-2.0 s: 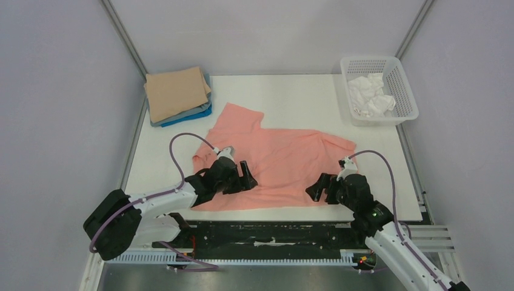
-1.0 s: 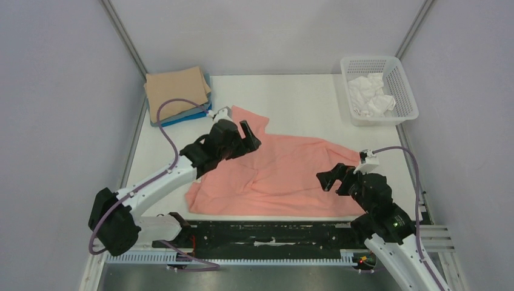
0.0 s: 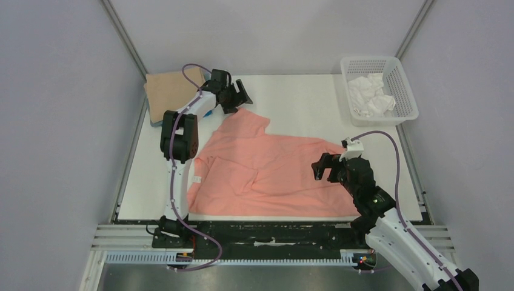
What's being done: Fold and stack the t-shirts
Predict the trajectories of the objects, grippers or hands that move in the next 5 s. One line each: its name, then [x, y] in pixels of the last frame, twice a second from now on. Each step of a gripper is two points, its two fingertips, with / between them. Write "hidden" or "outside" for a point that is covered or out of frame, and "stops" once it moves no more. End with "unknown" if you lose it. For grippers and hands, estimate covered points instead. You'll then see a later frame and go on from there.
salmon pink t-shirt: [271, 171] [271, 171] [271, 171] [271, 172] [271, 172] [271, 172] [272, 172] [273, 170] [275, 174] [277, 180] [278, 183]
robot's left gripper: [239, 111]/[252, 103] [243, 116]/[249, 114] [243, 116]/[243, 116] [227, 120]/[227, 120] [227, 122]/[227, 122] [230, 120]/[230, 120] [233, 117]/[233, 117] [238, 112]/[238, 112] [245, 136]/[245, 136] [235, 157]/[235, 157] [220, 169]/[220, 169]
robot's right gripper: [312, 164]/[334, 163] [313, 164]/[335, 163] [318, 165]/[341, 166] [336, 154]/[360, 160] [350, 149]/[368, 156] [355, 155]/[359, 157] [356, 145]/[357, 146] [351, 134]/[351, 134] [340, 145]/[340, 145] [351, 156]/[351, 156] [359, 159]/[360, 159]

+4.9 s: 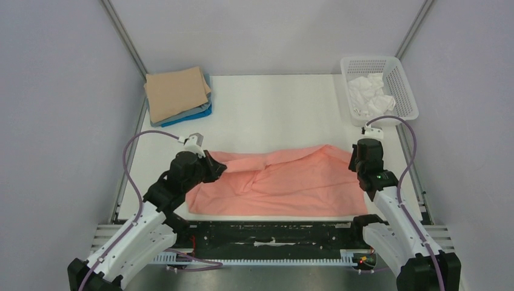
salmon pink t-shirt: [278, 182] [277, 186] [276, 187] [276, 187] [276, 187] [276, 187] [276, 187] [276, 187] [276, 187] [275, 184] [289, 158]
robot's left gripper: [225, 166]/[225, 166] [216, 174]/[216, 174] [214, 184]/[215, 183] [215, 191]/[228, 183] [238, 185]/[254, 180] [252, 193]/[267, 194] [243, 172]/[261, 172] [251, 188]/[269, 191] [248, 200]/[265, 206] [227, 182]/[243, 175] [265, 123]/[279, 114]
robot's right gripper: [356, 159]/[357, 159] [363, 164]/[363, 164] [363, 171]/[370, 174] [362, 161]/[384, 175] [345, 159]/[368, 167] [344, 160]/[367, 168] [334, 161]/[357, 167] [332, 163]/[354, 168] [319, 167]/[341, 167] [305, 172]/[326, 171] [302, 172]/[322, 172]

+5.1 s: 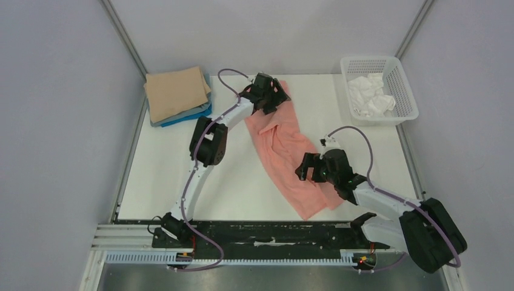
salmon pink t-shirt: [292, 154] [283, 145] [281, 143] [281, 143] [281, 143] [281, 144] [281, 144] [279, 148] [279, 135] [279, 126] [279, 124]
robot's left gripper: [277, 110]/[290, 100] [292, 100]/[299, 87] [287, 98]/[295, 86] [274, 119]/[290, 117] [243, 193]/[259, 194] [247, 198]/[255, 198] [254, 201]/[254, 201] [254, 211]/[254, 211] [262, 172]/[262, 172] [262, 138]/[262, 138] [260, 127]/[260, 127]
robot's right gripper: [295, 172]/[314, 172] [270, 190]/[286, 184] [284, 181]/[302, 175] [295, 188]/[314, 185] [290, 208]/[305, 202] [291, 211]/[303, 206] [299, 214]/[299, 213] [296, 214]/[296, 214] [294, 185]/[294, 185] [301, 146]/[301, 146] [301, 134]/[301, 133]

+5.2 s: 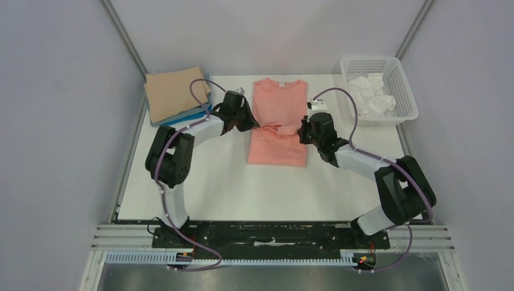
salmon pink t-shirt: [279, 123] [279, 122] [279, 122] [279, 122] [280, 123] [280, 125] [278, 139] [270, 158] [269, 151] [269, 138] [269, 134]
robot's left gripper: [259, 125]/[259, 125] [251, 126]/[264, 120] [237, 157]/[252, 151] [249, 162]/[255, 160] [253, 158]/[253, 158] [253, 158]/[253, 158] [257, 189]/[257, 189] [248, 212]/[248, 212] [250, 182]/[250, 182] [239, 138]/[239, 138] [237, 119]/[237, 119]
robot's right gripper: [300, 131]/[300, 131] [290, 125]/[309, 124] [294, 157]/[312, 157] [296, 161]/[314, 162] [297, 166]/[312, 167] [300, 167]/[300, 167] [298, 193]/[298, 193] [296, 206]/[297, 205] [297, 180]/[297, 180] [300, 132]/[300, 132] [295, 108]/[295, 108]

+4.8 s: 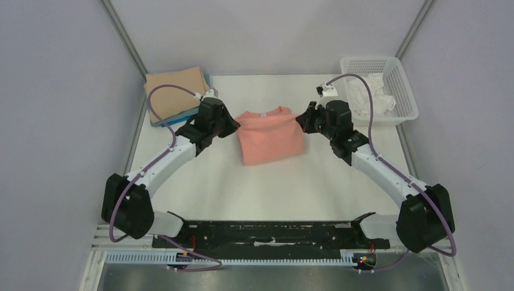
salmon pink t-shirt: [270, 137] [268, 130] [268, 128] [269, 128] [269, 129] [275, 158] [277, 170] [278, 171] [279, 171] [268, 152] [254, 130]
robot's left gripper: [238, 125]/[238, 125] [237, 110]/[237, 110] [239, 115]/[248, 110] [241, 114]/[255, 107] [250, 144]/[264, 137] [254, 173]/[268, 171] [242, 181]/[259, 179] [242, 169]/[259, 165] [257, 166]/[262, 166] [259, 154]/[259, 154] [236, 117]/[236, 117]
robot's right gripper: [298, 117]/[298, 117] [291, 103]/[292, 103] [284, 106]/[292, 107] [278, 104]/[295, 104] [268, 110]/[282, 112] [275, 139]/[290, 140] [286, 147]/[305, 146] [297, 151]/[318, 149] [300, 151]/[322, 149] [307, 150]/[329, 149] [307, 147]/[329, 146]

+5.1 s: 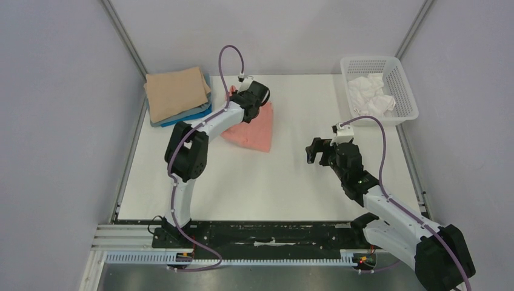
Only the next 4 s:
salmon pink t-shirt: [250, 123] [233, 99] [218, 81] [207, 74] [198, 69] [192, 66] [187, 74] [180, 82] [179, 85]
robot's left gripper: [232, 111]/[232, 111] [215, 80]/[215, 80] [207, 66]/[207, 66] [194, 59]/[194, 59] [187, 52]/[187, 52] [182, 43]/[182, 43] [173, 58]/[173, 58] [158, 77]/[160, 77] [153, 82]/[168, 75]
robot's right gripper: [307, 147]/[329, 146] [307, 149]/[329, 148] [308, 150]/[330, 150] [311, 150]/[333, 151] [313, 150]/[335, 152] [320, 148]/[342, 152] [326, 151]/[349, 155] stops

